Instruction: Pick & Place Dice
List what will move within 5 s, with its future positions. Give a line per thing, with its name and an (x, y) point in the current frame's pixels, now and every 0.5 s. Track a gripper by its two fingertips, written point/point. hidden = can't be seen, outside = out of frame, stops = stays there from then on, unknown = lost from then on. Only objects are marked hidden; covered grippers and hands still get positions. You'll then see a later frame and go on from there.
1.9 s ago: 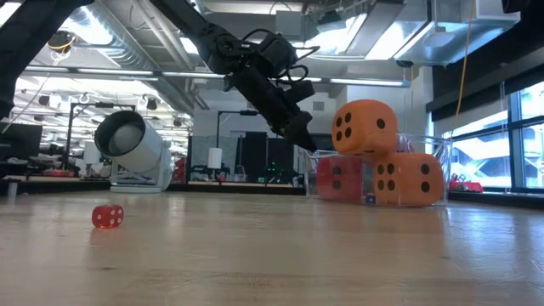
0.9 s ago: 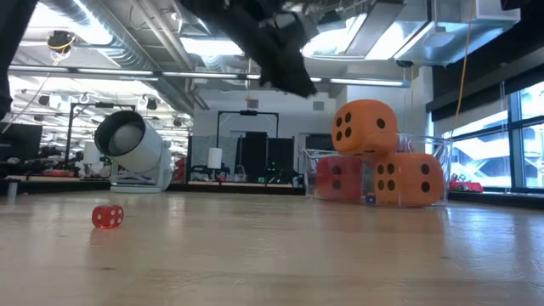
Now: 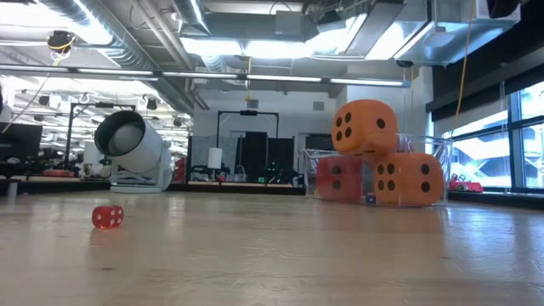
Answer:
robot's left gripper: outside outside outside outside (182, 51)/(167, 39) (167, 140)/(151, 137) (136, 191)/(115, 189) (111, 199)/(82, 196) (128, 192)/(105, 191) (128, 193)/(106, 192) (126, 203)/(104, 205)

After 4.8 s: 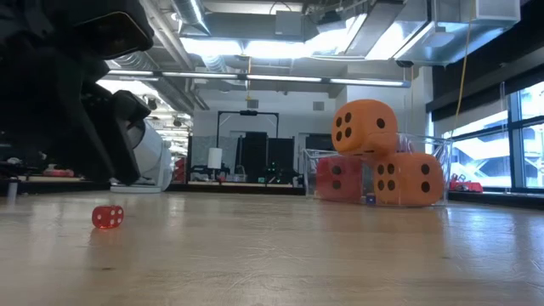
small red die: (107, 217) (107, 217) (107, 217) (124, 194) (152, 156) (194, 94) (237, 41) (265, 48) (283, 52) (319, 104) (326, 126)
robot's left gripper: (128, 193)/(107, 193) (129, 250)/(109, 260) (121, 261)/(98, 272) (111, 249)/(95, 254) (133, 207)/(130, 207) (204, 101)/(203, 102) (244, 41)/(245, 43) (267, 52)/(268, 53) (280, 42)/(281, 43) (321, 107)/(322, 108) (325, 138)/(326, 138)

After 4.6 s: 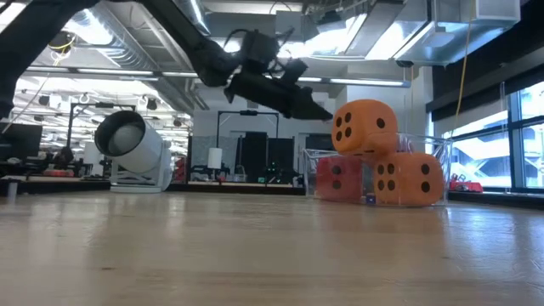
small red die: (327, 117) (326, 129) (324, 140) hidden hidden hidden hidden hidden hidden hidden hidden
robot's left gripper: (325, 115)/(326, 115) (325, 138)/(326, 138) (318, 144)/(322, 144) (320, 142)/(323, 142) (331, 97)/(332, 94) (342, 23)/(342, 20) outside outside outside outside outside

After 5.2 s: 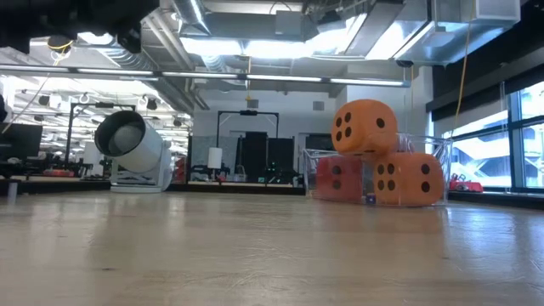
robot's left gripper: (164, 11)/(164, 11) (173, 43)/(173, 43) (174, 67)/(174, 67) (166, 78)/(166, 78) (157, 68)/(157, 68) (153, 64)/(153, 64) (150, 54)/(150, 54) (149, 57)/(149, 57) (149, 62)/(149, 62) stops
robot's right gripper: outside outside outside/(373, 1) (384, 18)/(378, 27) (398, 35)/(391, 43) (419, 25)/(410, 35) (430, 25)/(421, 34) (450, 21)/(437, 32) (443, 41)/(431, 51) stops

